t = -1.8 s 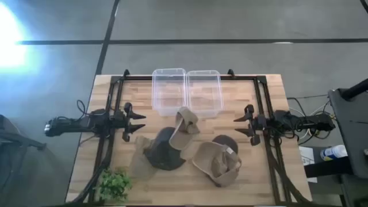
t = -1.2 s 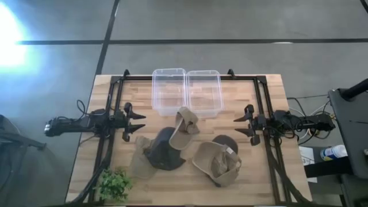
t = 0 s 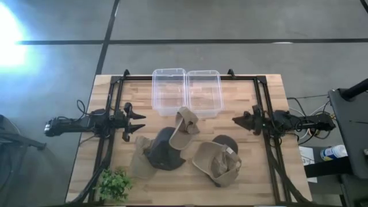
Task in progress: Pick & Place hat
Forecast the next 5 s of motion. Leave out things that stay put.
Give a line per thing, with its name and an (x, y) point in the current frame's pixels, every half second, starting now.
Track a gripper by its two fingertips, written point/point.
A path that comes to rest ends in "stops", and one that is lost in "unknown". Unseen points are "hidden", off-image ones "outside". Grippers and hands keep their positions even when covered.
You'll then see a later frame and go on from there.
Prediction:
tan cap: (184, 128) (184, 128) (184, 128) (184, 128) (184, 128) (184, 128) (184, 128) (184, 128) (183, 106) (176, 86) (168, 85)
robot's left gripper: (146, 118)/(146, 125) (146, 118)/(146, 125) (146, 117)/(145, 124) (143, 108)/(141, 107) (151, 114)/(154, 116) (168, 125)/(172, 129) (176, 124)/(180, 128) (174, 130)/(178, 134) (177, 126)/(177, 126) (156, 86)/(156, 86) (160, 85)/(160, 85)
robot's right gripper: (234, 121)/(232, 119) (230, 118)/(229, 118) (226, 119)/(226, 122) (225, 121)/(226, 124) (224, 122)/(225, 124) (224, 124)/(225, 125) stops

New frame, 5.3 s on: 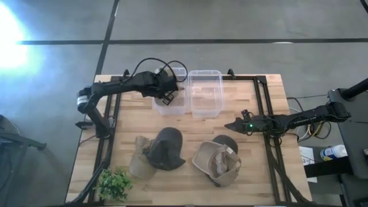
tan cap: (218, 163) (218, 163) (218, 163) (218, 163) (216, 163) (200, 150) (187, 137) (183, 122) (180, 107) (176, 98) (173, 92)
black cap: (221, 159) (221, 159) (221, 159) (221, 159) (218, 158) (214, 154) (212, 152) stops
robot's left gripper: (157, 87)/(160, 90) (160, 99)/(165, 105) (161, 122)/(165, 127) (162, 129)/(165, 134) (159, 126)/(163, 131) (156, 116)/(160, 119) (163, 117)/(166, 119) (167, 121)/(168, 123) (165, 111)/(165, 111) (143, 75)/(143, 75) (165, 87)/(165, 87)
robot's right gripper: (224, 126)/(226, 127) (225, 132)/(228, 130) (218, 143)/(220, 139) (211, 151)/(212, 147) (205, 146)/(205, 146) (194, 124)/(194, 124) (181, 121)/(181, 121) (179, 117)/(179, 117) (186, 111)/(188, 105) (203, 91)/(210, 84) (203, 94)/(210, 87)

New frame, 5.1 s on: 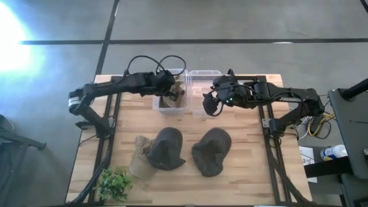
tan cap: (172, 91) (175, 98) (173, 100) stops
tan cap: (144, 158) (144, 158) (144, 158) (144, 158) (144, 158) (148, 155) (161, 158) (168, 162) (168, 162) (168, 162) (170, 158)
black cap: (166, 149) (166, 149) (166, 149) (166, 149) (166, 149) (170, 147) (182, 150) (188, 154) (188, 154) (188, 154) (190, 152)
black cap: (212, 152) (212, 152) (212, 152) (212, 152) (212, 152) (212, 152) (221, 154) (227, 155) stops
robot's left gripper: (168, 88)/(168, 88) (163, 93)/(164, 93) (156, 91)/(159, 93) (148, 141)/(150, 146) (140, 176)/(141, 181) (140, 164)/(141, 169) (161, 170)/(161, 175) (147, 184)/(148, 188) (158, 179)/(161, 178) (154, 180)/(157, 180) (156, 174)/(159, 174)
robot's right gripper: (204, 95)/(211, 89) (207, 103)/(214, 96) (207, 109)/(213, 102) (206, 111)/(213, 104) (204, 114)/(210, 107) (196, 129)/(201, 123) (206, 148)/(212, 145) (198, 147)/(203, 144) (198, 145)/(203, 142) (198, 141)/(203, 138) (198, 140)/(203, 137)

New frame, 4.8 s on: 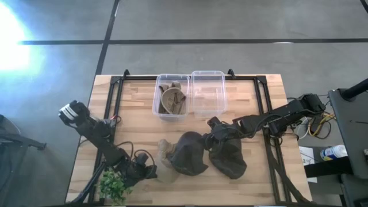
tan cap: (168, 162) (172, 152) (176, 146) (178, 142) (179, 141) (178, 143) (177, 145) (178, 144) (177, 140) (169, 125) (163, 88)
black cap: (188, 154) (194, 148) (198, 145) (201, 143) (203, 142) (202, 143) (200, 144) (199, 148) (198, 150) (198, 148) (194, 137)
black cap: (227, 155) (229, 155) (230, 155) (232, 155) (233, 155) stops
robot's left gripper: (154, 177)/(157, 177) (161, 163)/(163, 162) (161, 153)/(164, 153) (162, 151)/(165, 151) (169, 144)/(171, 144) (166, 156)/(168, 157) (164, 164)/(166, 163) (170, 154)/(173, 153) (170, 149)/(171, 149) (163, 138)/(163, 138) (161, 96)/(161, 96)
robot's right gripper: (198, 141)/(203, 137) (198, 140)/(203, 137) (198, 140)/(203, 137) (198, 140)/(203, 137) (199, 142)/(204, 139) (198, 142)/(203, 138) (195, 148)/(200, 144) (191, 155)/(196, 151) (190, 156)/(194, 150) (199, 146)/(204, 140) (202, 137)/(208, 132)

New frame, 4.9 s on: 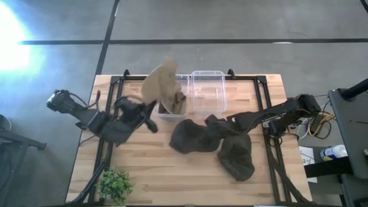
tan cap: (161, 85) (169, 99) (165, 104) stops
black cap: (194, 137) (194, 137) (194, 137) (194, 137) (194, 137) (190, 136) (185, 139) (184, 138) (193, 120) (213, 99) (219, 94)
black cap: (236, 156) (236, 156) (236, 156) (236, 156) (235, 155) (228, 152) (223, 150) stops
robot's left gripper: (155, 99)/(155, 99) (167, 102)/(167, 103) (170, 107)/(171, 108) (167, 92)/(173, 96) (179, 132)/(182, 138) (182, 142)/(185, 148) (198, 145)/(201, 150) (200, 143)/(202, 149) (183, 124)/(185, 131) (178, 114)/(181, 121) (179, 112)/(183, 117)
robot's right gripper: (201, 138)/(206, 133) (205, 138)/(211, 133) (206, 139)/(212, 135) (214, 149)/(220, 145) (212, 147)/(218, 144) (206, 144)/(210, 142) (202, 143)/(206, 140) (203, 142)/(203, 141) (211, 139)/(211, 139) (238, 102)/(238, 102) (229, 98)/(229, 98)

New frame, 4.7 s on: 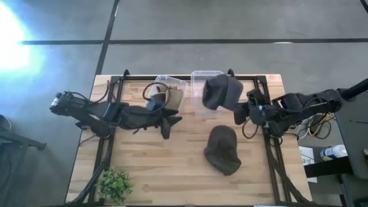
black cap: (223, 93) (216, 94) (210, 96) stops
black cap: (223, 150) (223, 150) (223, 150) (223, 150) (213, 155) (184, 151) (182, 151) (182, 152) (187, 155) (193, 142) (206, 100)
robot's left gripper: (177, 111)/(181, 116) (178, 114)/(181, 119) (177, 122)/(180, 126) (179, 125)/(182, 130) (173, 131)/(177, 136) (172, 147)/(175, 151) (169, 147)/(172, 149) (167, 156)/(170, 159) (178, 160)/(182, 164) (179, 152)/(182, 156) (172, 130)/(175, 135)
robot's right gripper: (235, 104)/(235, 104) (224, 98)/(225, 98) (222, 104)/(228, 100) (233, 152)/(236, 148) (210, 174)/(212, 171) (187, 161)/(188, 158) (208, 142)/(212, 141) (198, 145)/(201, 143) (189, 155)/(190, 153) (202, 148)/(202, 148) (220, 96)/(221, 96)

